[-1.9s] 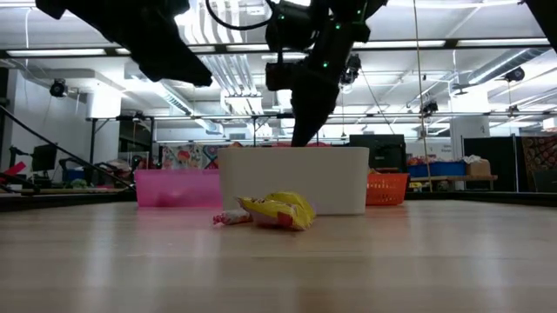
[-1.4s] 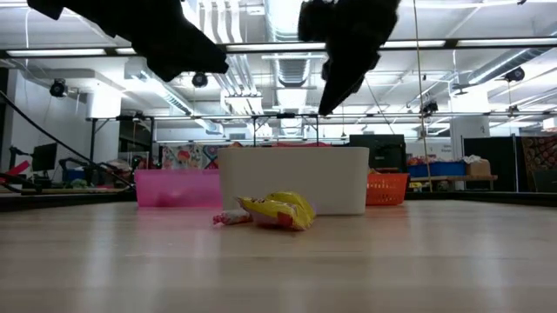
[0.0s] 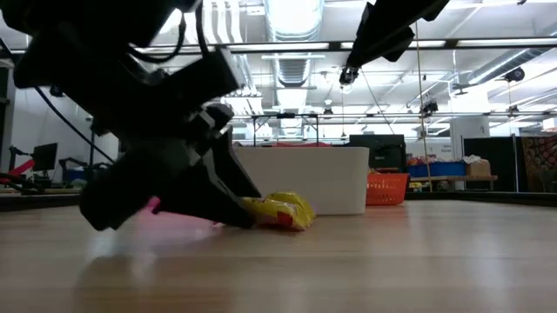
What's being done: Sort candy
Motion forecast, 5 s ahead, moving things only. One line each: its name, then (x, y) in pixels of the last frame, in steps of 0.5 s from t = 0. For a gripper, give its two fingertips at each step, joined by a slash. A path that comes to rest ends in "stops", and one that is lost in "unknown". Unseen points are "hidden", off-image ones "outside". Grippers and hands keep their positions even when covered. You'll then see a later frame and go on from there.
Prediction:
yellow candy bag: (278, 210) (290, 210) (306, 201) (322, 192) (326, 192) (329, 210) hidden hidden hidden hidden hidden
robot's left gripper: (256, 199)/(251, 220) (261, 205)/(259, 214) (290, 175)/(290, 175) (293, 172)/(293, 172) (299, 164)/(299, 164) (301, 162)/(301, 162) (290, 96)/(290, 96) outside outside outside outside
robot's right gripper: (356, 52)/(351, 64) (355, 65)/(351, 75) (352, 109)/(348, 114) (346, 165)/(343, 166) (323, 180)/(324, 179) (317, 214)/(320, 210) (321, 159)/(321, 159) outside outside outside outside

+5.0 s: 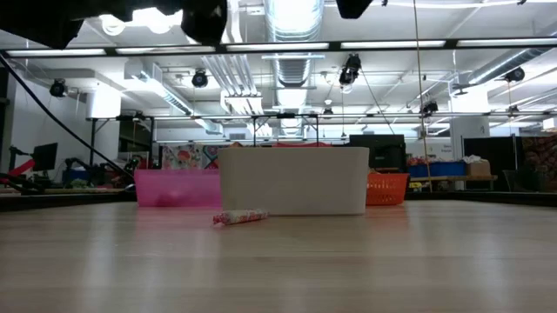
yellow candy bag: hidden hidden hidden hidden hidden (294, 15) (297, 11) (303, 4) (316, 6) (359, 96) (365, 146)
robot's left gripper: outside outside outside outside outside outside outside outside outside (250, 22)/(251, 14) (242, 22)/(243, 14)
robot's right gripper: outside outside outside outside outside outside outside/(303, 10) outside outside (352, 95)/(353, 95) (367, 144)/(367, 144)

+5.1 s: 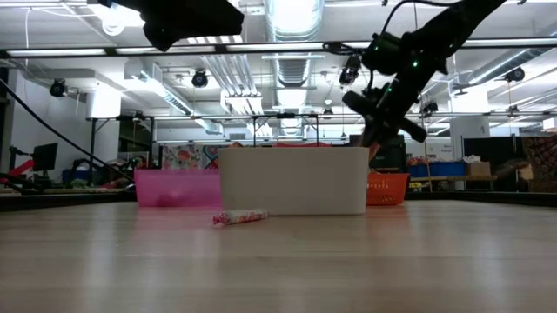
yellow candy bag: (364, 153) (366, 166) (366, 173) stops
pink and white candy roll: (241, 217) (241, 217) (241, 217) (241, 217) (244, 216) (252, 216) (255, 181) (260, 93) (271, 65) (276, 52) (277, 51)
robot's left gripper: (240, 26)/(242, 19) (236, 37)/(238, 31) (216, 72)/(215, 64) (214, 159)/(213, 158) (235, 195)/(246, 205) (226, 220)/(232, 227) (222, 220)/(222, 221) (237, 105)/(237, 105) (257, 57)/(257, 57) (267, 55)/(267, 55) (267, 54)/(267, 54)
robot's right gripper: (364, 150)/(364, 150) (360, 158)/(369, 161) (363, 127)/(375, 133) (356, 85)/(366, 95) (355, 79)/(365, 89) (355, 79)/(365, 89) (351, 65)/(358, 76) (338, 45)/(335, 58) (301, 53)/(298, 66) (296, 47)/(294, 59) (295, 46)/(293, 59)

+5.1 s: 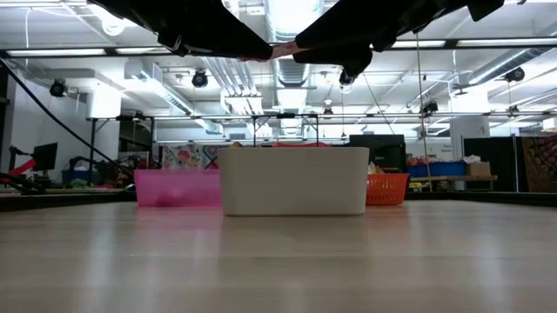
pink and white candy roll: (277, 51) (276, 50) (292, 83) hidden hidden hidden hidden hidden hidden hidden hidden
robot's left gripper: (267, 55)/(267, 55) (267, 55)/(267, 55) (256, 61)/(260, 60) (210, 55)/(209, 54) (181, 27)/(178, 23) (175, 34)/(172, 31) (148, 60)/(142, 57) (127, 57)/(120, 53) (123, 58)/(116, 54) (134, 96)/(135, 93) (135, 98)/(136, 96)
robot's right gripper: (295, 46)/(293, 59) (295, 50)/(295, 53) (300, 68)/(300, 71) (305, 127)/(306, 128) (285, 156)/(286, 155) (284, 163)/(286, 163) (290, 142)/(289, 143) (344, 102)/(341, 105) (388, 95)/(384, 99) (398, 84)/(395, 86) (395, 84)/(393, 81)

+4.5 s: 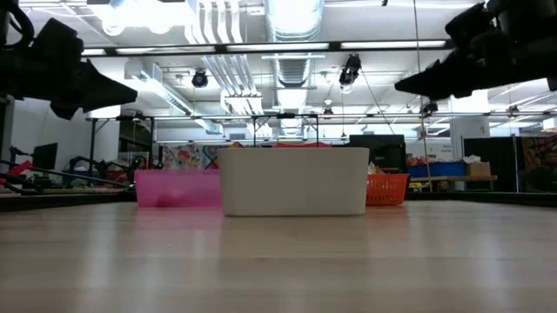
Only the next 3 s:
robot's right gripper: (399, 87)/(395, 89) (393, 82)/(391, 80) (431, 53)/(427, 60) (444, 85)/(437, 89) stops

